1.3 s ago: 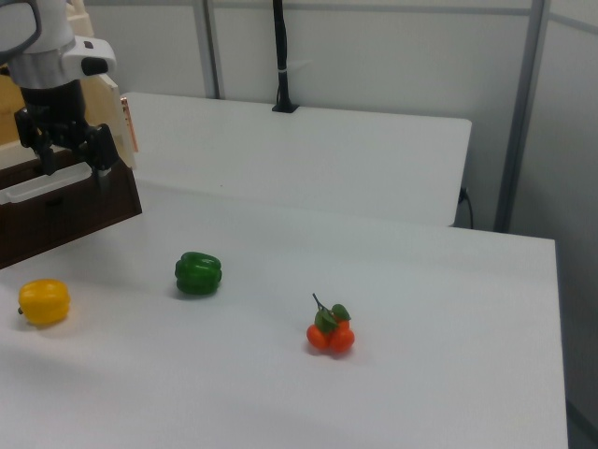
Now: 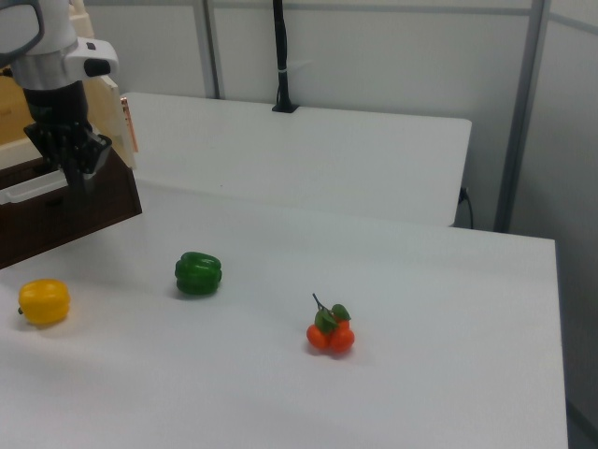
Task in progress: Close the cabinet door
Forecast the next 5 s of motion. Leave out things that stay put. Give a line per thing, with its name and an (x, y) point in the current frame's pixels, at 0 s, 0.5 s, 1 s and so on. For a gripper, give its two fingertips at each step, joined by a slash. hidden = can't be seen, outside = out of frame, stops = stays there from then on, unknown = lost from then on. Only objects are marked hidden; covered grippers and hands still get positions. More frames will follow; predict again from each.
cream cabinet door: (105, 107) (105, 107) (105, 107) (103, 107) (96, 109) (88, 110) (78, 109) (63, 104) (48, 99) (40, 96) (40, 96)
gripper: (91, 190)/(77, 187) (117, 167)/(117, 167) (161, 135)/(161, 135) (181, 122)/(181, 121) (159, 117)/(159, 117) (143, 121)/(143, 121) (112, 130)/(111, 130) (75, 131)/(74, 131) (34, 130)/(33, 130) outside outside

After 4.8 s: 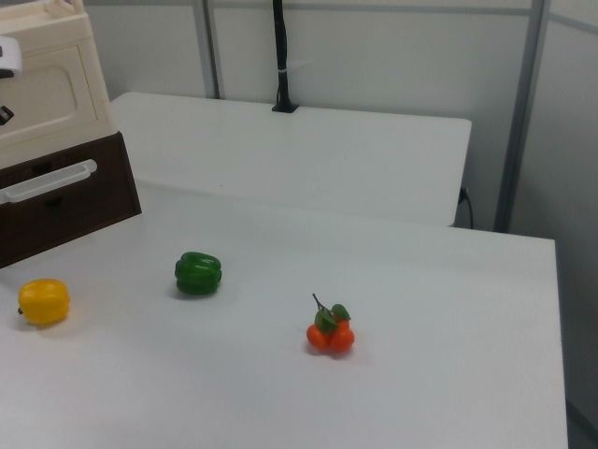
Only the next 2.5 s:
gripper: outside (2, 143)/(2, 142) (12, 161)/outside (14, 165)/outside (52, 170)/(5, 157) (66, 174)/(20, 161)

